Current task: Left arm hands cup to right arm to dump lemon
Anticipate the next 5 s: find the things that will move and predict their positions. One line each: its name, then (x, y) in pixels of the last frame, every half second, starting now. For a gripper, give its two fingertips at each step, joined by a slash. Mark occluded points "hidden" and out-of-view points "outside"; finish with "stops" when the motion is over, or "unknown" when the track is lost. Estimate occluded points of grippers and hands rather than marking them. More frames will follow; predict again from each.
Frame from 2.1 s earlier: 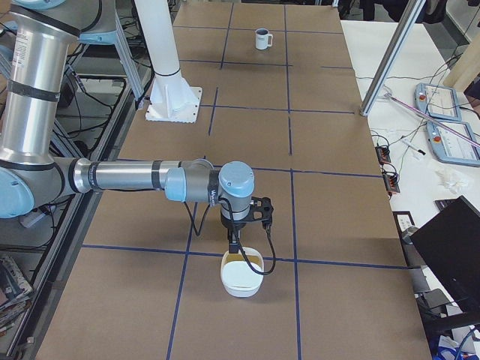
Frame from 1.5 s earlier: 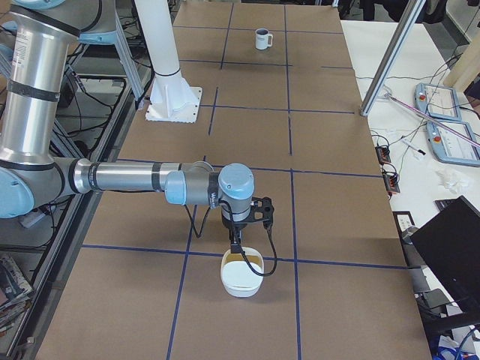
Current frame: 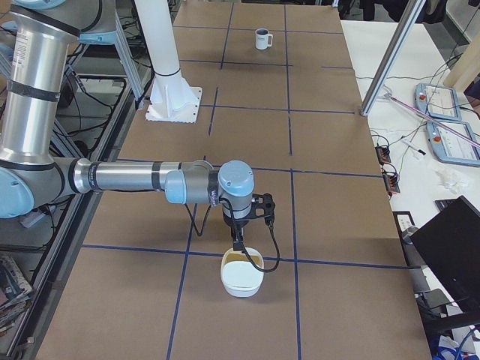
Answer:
white mug: (263, 39) (263, 39) (263, 39) (264, 39) (266, 39) (269, 42) (274, 52) (278, 61) (282, 70) (282, 76) (279, 78)
robot's left gripper: outside/(257, 3) (261, 13)/(260, 18) (262, 22)/(262, 28) (264, 28)/(263, 34) (262, 35)/(261, 40) (268, 37)/(268, 37) (273, 45)/(273, 45) (273, 58)/(273, 59) (279, 67)/(279, 68) (280, 70)/(280, 70) (273, 74)/(273, 74)
robot's right gripper: (237, 219)/(238, 245) (239, 217)/(242, 243) (239, 217)/(243, 242) (239, 216)/(243, 241) (240, 213)/(244, 238) (246, 202)/(253, 226) (267, 162)/(275, 182) (277, 126)/(286, 142) (266, 98)/(276, 110) (262, 85)/(270, 96) (262, 80)/(270, 91)

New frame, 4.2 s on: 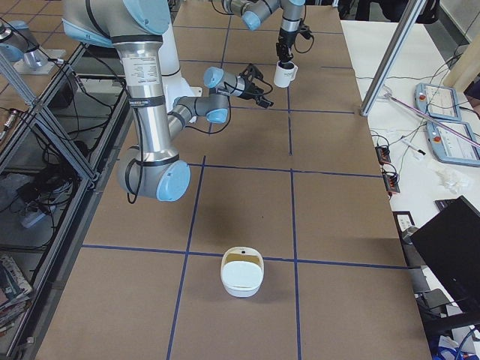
white mug: (284, 74) (281, 77) (277, 80) (274, 82) (272, 84) (269, 85) (267, 86) (266, 89) (261, 116) (256, 162) (255, 195)
robot's left gripper: (281, 69)/(281, 69) (276, 72)/(277, 72) (271, 75)/(271, 75) (268, 76)/(269, 77) (265, 77)/(265, 78) (263, 77)/(263, 78) (260, 72)/(263, 77) (262, 59)/(268, 67) (265, 58)/(272, 66) stops
robot's right gripper: (262, 90)/(271, 101) (262, 82)/(270, 93) (262, 80)/(270, 91) (262, 81)/(270, 92) (262, 81)/(270, 92) (264, 83)/(271, 92) (264, 84)/(270, 93) (263, 91)/(269, 100) (257, 114)/(263, 126) (257, 155)/(260, 174) (255, 199)/(255, 223)

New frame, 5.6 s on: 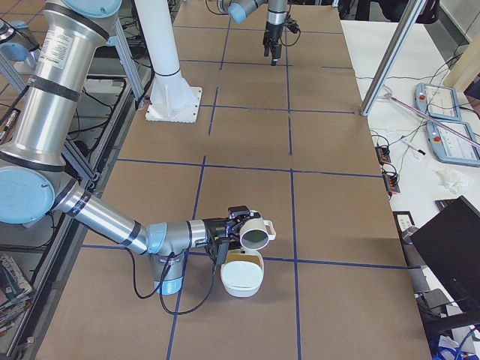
white mug: (256, 231) (254, 226) (249, 232) (247, 235) (247, 234) (245, 233) (244, 233) (243, 233) (251, 221) (264, 204) (278, 187)
robot's right gripper: (261, 214)/(255, 232) (262, 215)/(254, 226) (257, 225)/(250, 231) (258, 229)/(250, 229) (259, 230)/(251, 226) (255, 230)/(247, 223) (249, 233)/(241, 223) (251, 233)/(243, 222) (255, 227)/(247, 217) (273, 201)/(265, 203) (295, 156)/(287, 172)

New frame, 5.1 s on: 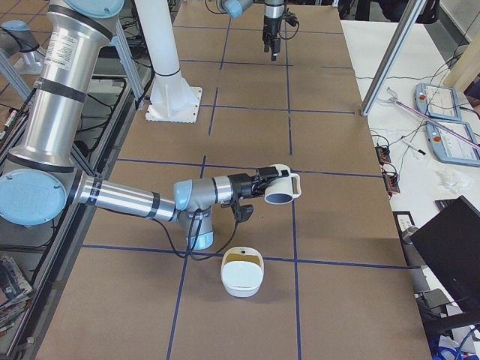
white mug: (280, 184) (293, 139) (290, 113) (277, 100) (265, 88) (265, 85) (265, 84) (265, 81) (265, 79) (265, 79) (265, 74)
robot's left gripper: (266, 53)/(272, 60) (263, 50)/(269, 57) (263, 49)/(270, 55) (266, 51)/(272, 58) (270, 58)/(277, 66) (264, 64)/(270, 73) (263, 66)/(268, 75) (262, 69)/(266, 76) (262, 70)/(265, 75) (263, 70)/(265, 75) (263, 71)/(263, 71)
robot's right gripper: (296, 150)/(289, 168) (298, 128)/(298, 148) (289, 102)/(292, 118) (272, 90)/(275, 103) (265, 88)/(268, 98) (266, 83)/(268, 93) (266, 83)/(268, 93) (266, 78)/(269, 88) stops

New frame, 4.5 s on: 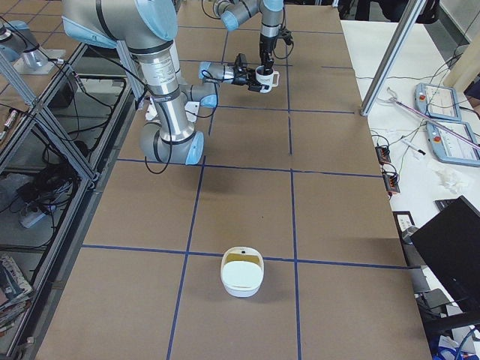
white mug: (265, 79) (265, 74) (265, 69) (263, 53) (262, 38) (262, 28) (265, 25) (268, 25) (267, 34) (265, 37) (262, 38)
robot's left gripper: (263, 70)/(265, 75) (263, 71)/(263, 71) (261, 64)/(261, 64) (262, 49)/(262, 50) (259, 33)/(259, 33) (261, 20)/(261, 20) (266, 19)/(266, 20) (267, 22)/(267, 22) (268, 30)/(268, 31) (260, 34)/(260, 35) (258, 36)/(258, 36)
robot's right gripper: (266, 78)/(269, 88) (266, 78)/(268, 88) (260, 87)/(263, 97) (258, 89)/(261, 99) (266, 96)/(270, 108) (273, 116)/(279, 130) (283, 145)/(290, 163) (279, 174)/(286, 196) (275, 177)/(281, 200) stops

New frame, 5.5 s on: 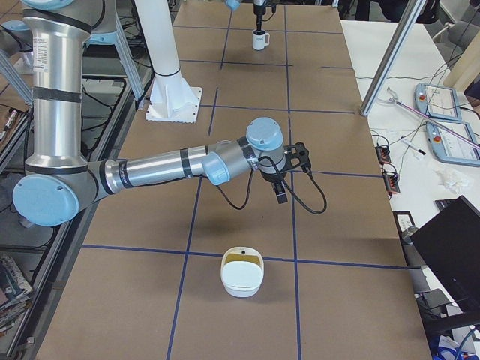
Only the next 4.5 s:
robot's left gripper: (258, 34)/(258, 38) (261, 22)/(260, 28) outside/(262, 6) outside/(256, 1) outside stops
robot's right gripper: (275, 175)/(282, 198) (273, 177)/(280, 200) (257, 194)/(260, 219) (237, 209)/(241, 235) (242, 209)/(246, 235) (242, 210)/(246, 236) (235, 214)/(238, 240) (230, 216)/(232, 243) stops

